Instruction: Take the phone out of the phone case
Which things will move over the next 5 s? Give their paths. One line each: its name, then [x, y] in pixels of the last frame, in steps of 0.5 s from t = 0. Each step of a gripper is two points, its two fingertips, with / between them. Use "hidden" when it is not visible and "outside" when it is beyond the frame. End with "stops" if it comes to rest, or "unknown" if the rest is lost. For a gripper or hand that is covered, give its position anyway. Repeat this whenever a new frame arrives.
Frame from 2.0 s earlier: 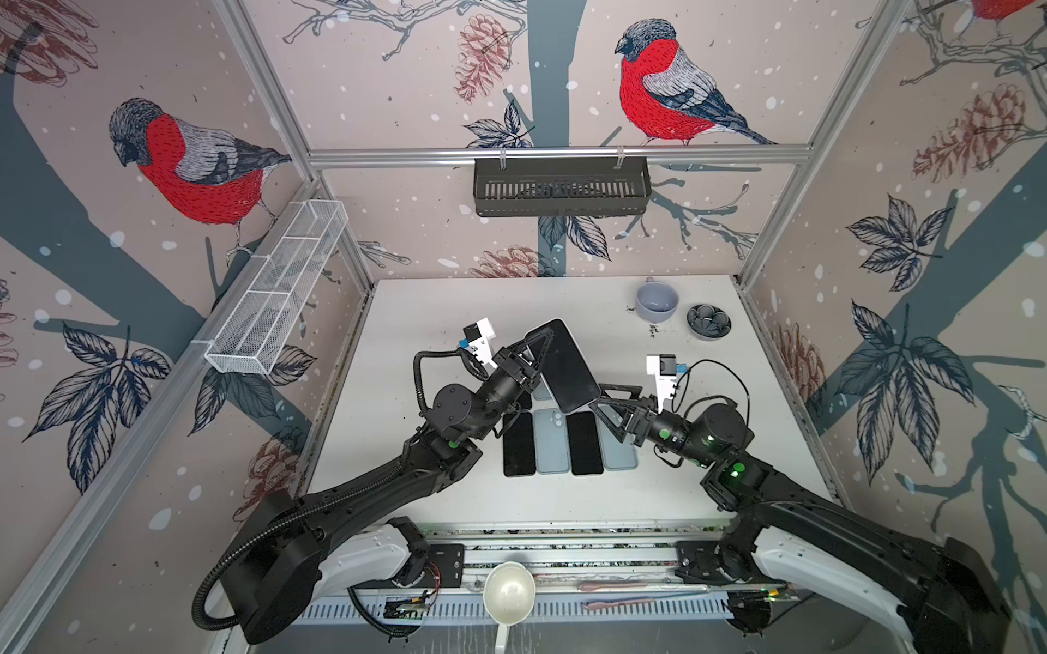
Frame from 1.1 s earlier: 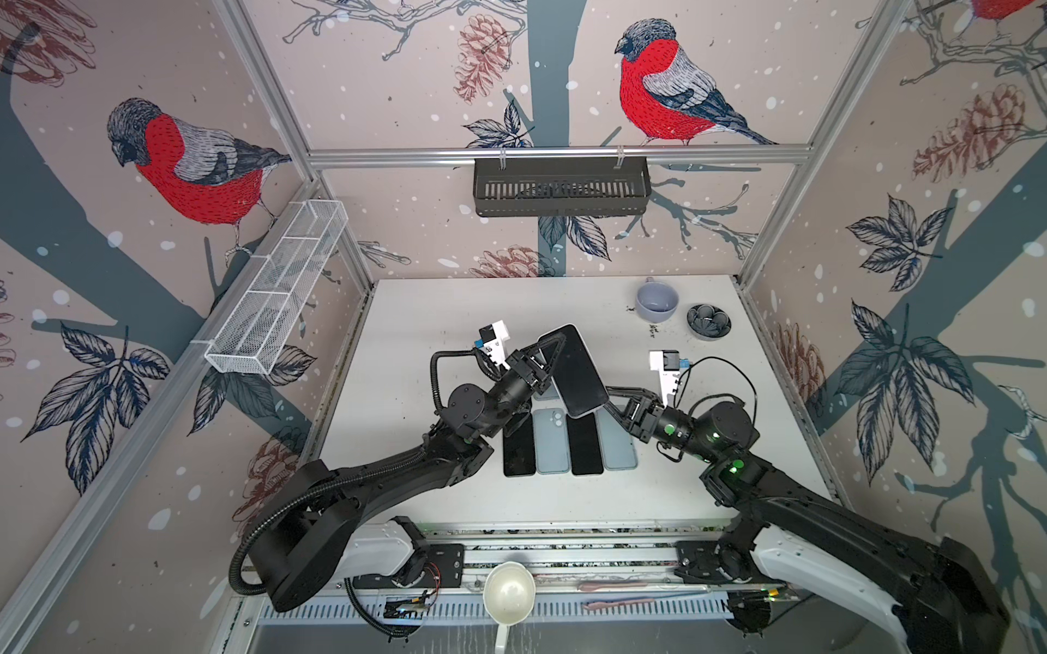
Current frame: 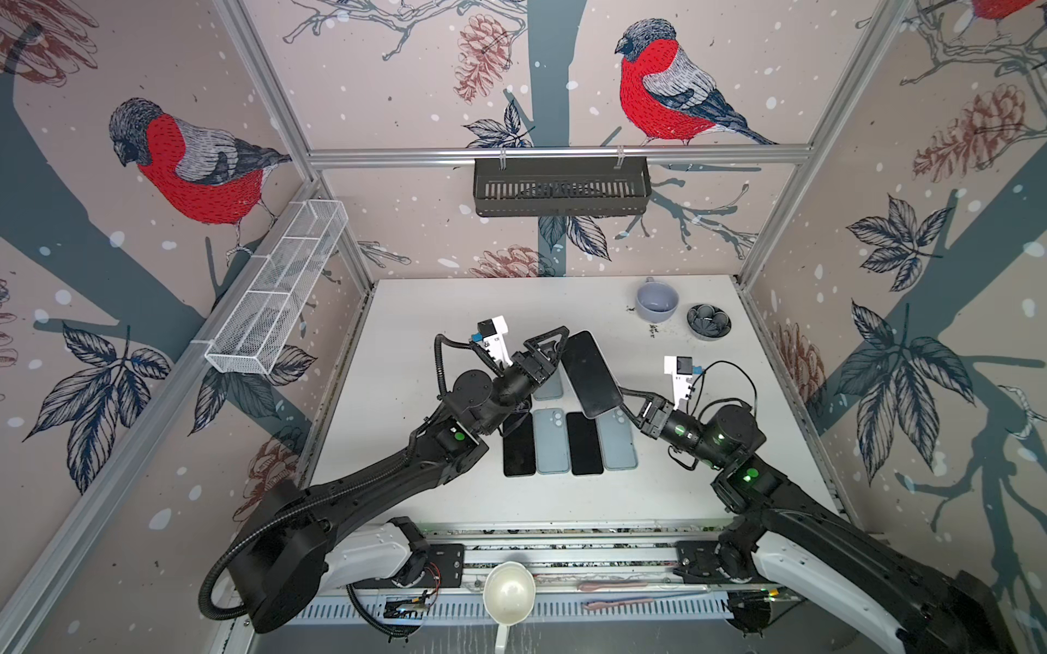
black phone: [591, 374] [597, 378] [599, 380] [602, 382] [607, 384] [610, 383] [610, 384] stops
light blue phone case: [591, 374] [597, 378] [599, 380] [602, 382] [607, 384] [610, 383] [610, 384] [612, 386] [615, 389] stops
robot's left gripper: [557, 342]/[566, 330] [537, 343]/[559, 336] [578, 357]/[627, 380] [621, 386]/[660, 431] [641, 399]/[669, 441] [628, 401]/[650, 433] [607, 391]/[630, 418] [609, 392]/[627, 414] [616, 393]/[629, 409] [625, 400]/[627, 403] [619, 400]/[622, 403]
robot's right gripper: [612, 391]/[612, 391] [618, 394]/[618, 394] [623, 394]/[623, 394] [624, 396]/[624, 397] [625, 398]/[625, 399] stops

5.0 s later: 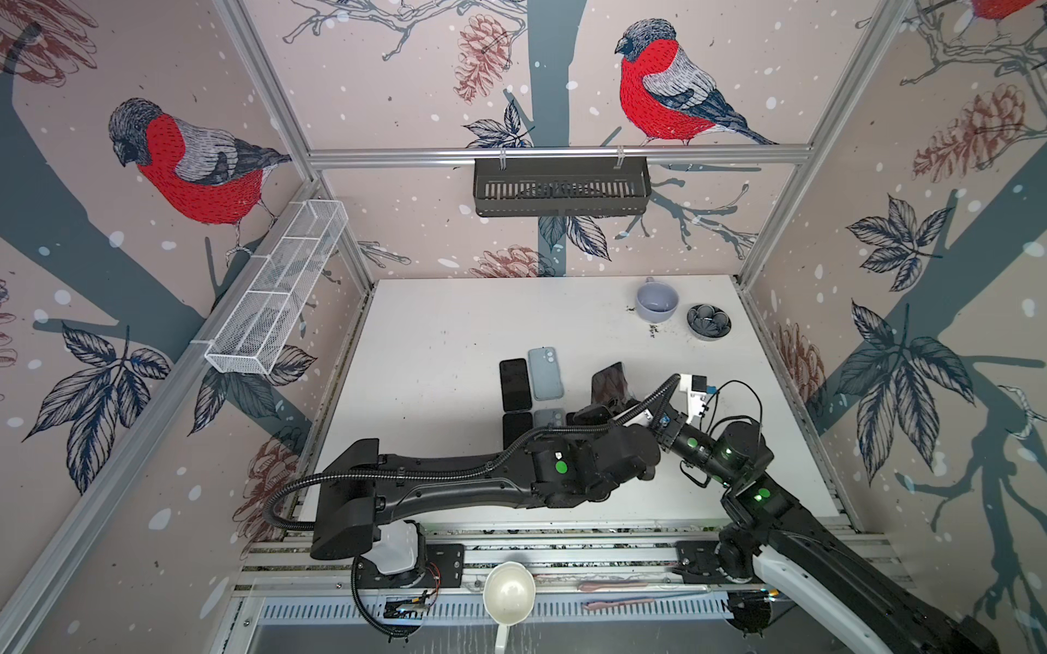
black phone: [612, 392] [618, 397] [592, 384] [587, 387] [581, 390] [579, 384] stops
light blue phone case: [613, 394] [620, 383] [625, 374] [617, 373] [608, 371] stops
robot's left gripper: [619, 400]/[622, 403] [625, 404]/[628, 408] [602, 387]/[603, 390] [588, 385]/[589, 388] [590, 389]/[591, 391] [589, 378]/[592, 392] [586, 367]/[595, 397] [582, 358]/[596, 390] [567, 337]/[595, 366] [508, 323]/[548, 335] [505, 325]/[534, 330]
robot's right gripper: [628, 403]/[629, 404] [640, 403]/[641, 404] [641, 389]/[641, 390] [626, 379]/[627, 381] [619, 378]/[620, 380] [618, 379]/[620, 382] [614, 373]/[624, 390] [614, 379]/[630, 399] [617, 375]/[637, 393] [620, 379]/[632, 384] [609, 380]/[618, 380]

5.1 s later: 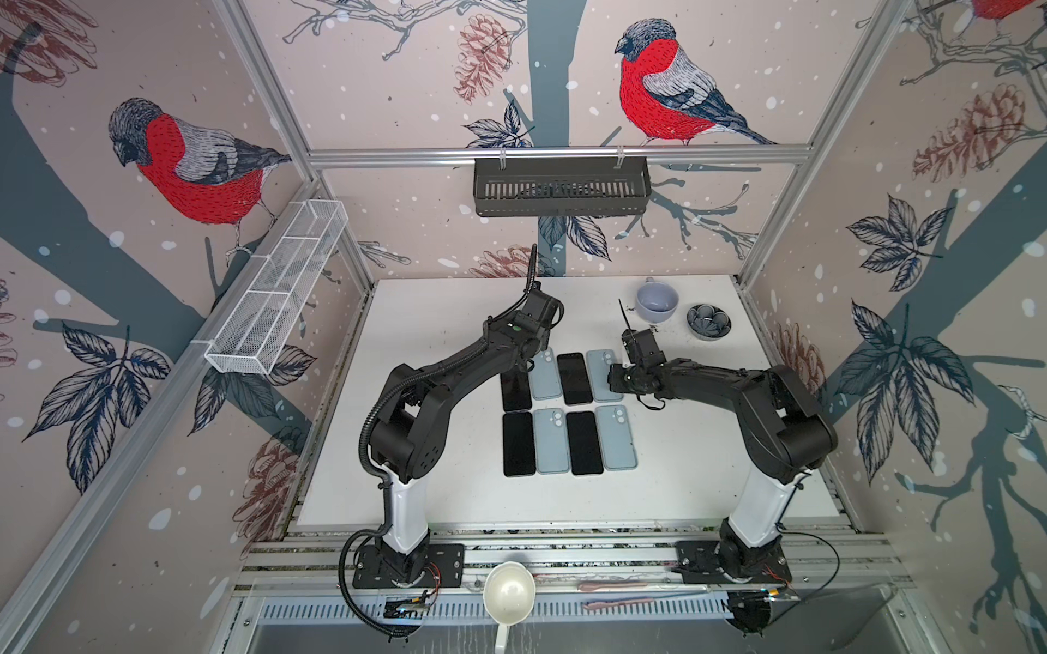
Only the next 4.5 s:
robot's left gripper: [510, 323]/[537, 328] [522, 325]/[532, 327] [534, 333]/[534, 333] [536, 342]/[537, 342] [540, 343]/[543, 344] [510, 311]/[543, 312] [393, 370]/[442, 356] [378, 410]/[421, 394] [392, 375]/[433, 366] [401, 368]/[441, 363]
robot's right gripper: [608, 380]/[619, 381] [595, 375]/[629, 373] [593, 375]/[629, 368] [597, 379]/[633, 371] [602, 381]/[637, 374] [614, 381]/[651, 374] [678, 381]/[722, 389] [715, 380]/[761, 397] [705, 377]/[749, 389] [700, 360]/[742, 371]

